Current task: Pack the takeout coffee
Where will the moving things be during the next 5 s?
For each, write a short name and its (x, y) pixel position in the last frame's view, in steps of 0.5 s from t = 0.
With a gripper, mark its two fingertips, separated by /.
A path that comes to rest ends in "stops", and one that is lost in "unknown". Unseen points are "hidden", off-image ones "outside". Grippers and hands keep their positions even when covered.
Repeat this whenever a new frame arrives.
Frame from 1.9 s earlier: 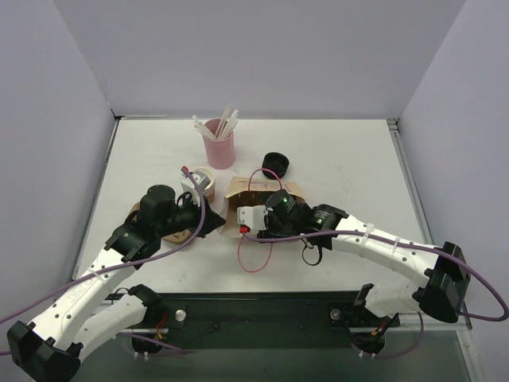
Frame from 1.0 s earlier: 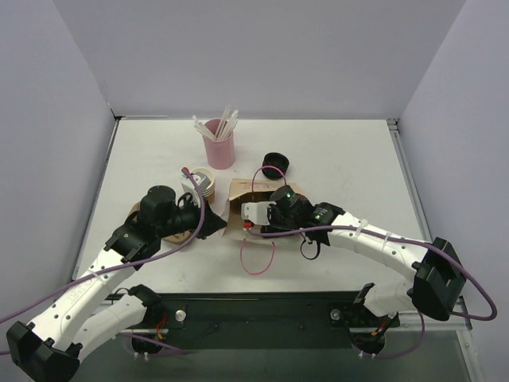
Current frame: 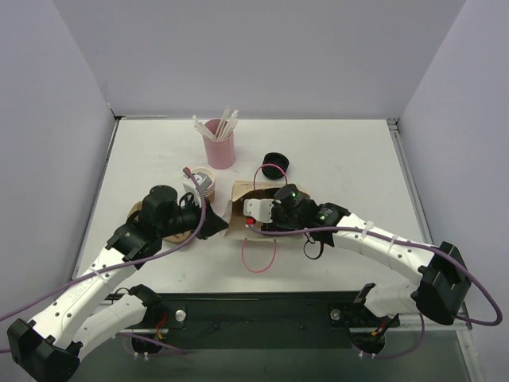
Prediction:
robot's right gripper: (279, 218)/(282, 195) (272, 221)/(275, 197) (268, 217)/(271, 194) (271, 217)/(274, 194) (278, 219)/(280, 195) (276, 216)/(278, 194) (276, 216)/(279, 194) (276, 212)/(279, 190) (275, 210)/(278, 189) (276, 213)/(281, 187) (280, 219)/(286, 188)

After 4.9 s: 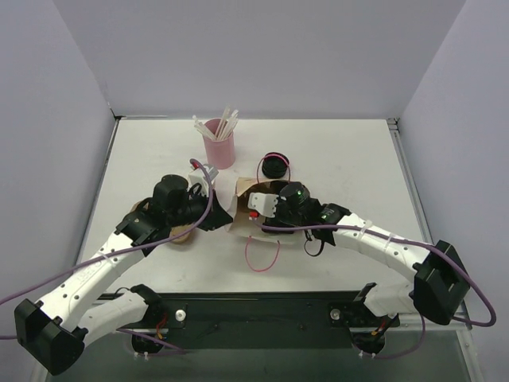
paper bag with pink handles: (267, 208) (268, 207) (270, 205) (271, 201) (273, 197) (275, 190) (277, 186) stops
robot's left gripper: (232, 218)/(232, 218) (233, 215)/(233, 215) (235, 211)/(235, 211) (239, 204)/(239, 205) (234, 183)/(242, 186) (216, 172)/(228, 175) (195, 157)/(210, 158) (195, 131)/(205, 130) (203, 127)/(212, 127) (203, 128)/(210, 128) (207, 128)/(207, 128)
robot's right gripper: (279, 218)/(285, 189) (277, 220)/(283, 187) (278, 221)/(284, 189) (276, 214)/(285, 182) (273, 198)/(287, 168) (271, 181)/(290, 153) (274, 159)/(302, 136) (288, 172)/(317, 154) (288, 181)/(317, 162) stops

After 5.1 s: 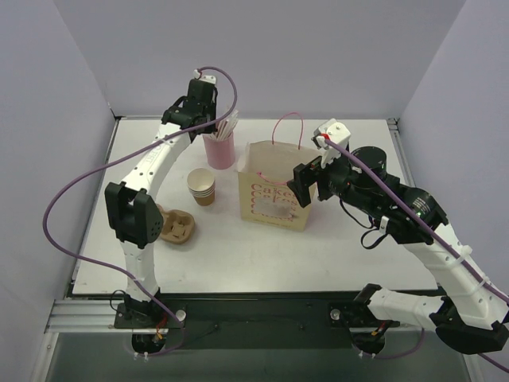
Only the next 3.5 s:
white wrapped straw: (216, 139) (214, 124) (226, 105) (247, 138) (254, 159) (261, 174) stops
robot's left gripper: (208, 127)/(208, 127) (208, 106)/(208, 106) (201, 88)/(201, 88) (213, 120)/(213, 120) (252, 145)/(252, 145) (236, 147)/(258, 149) (210, 172)/(232, 178) (208, 172)/(230, 179)
robot's right gripper: (289, 182)/(317, 162) (287, 178)/(316, 160) (297, 172)/(328, 156) (311, 168)/(344, 155) (310, 179)/(342, 167) (302, 189)/(337, 180) (296, 185)/(332, 183) (301, 186)/(335, 187)

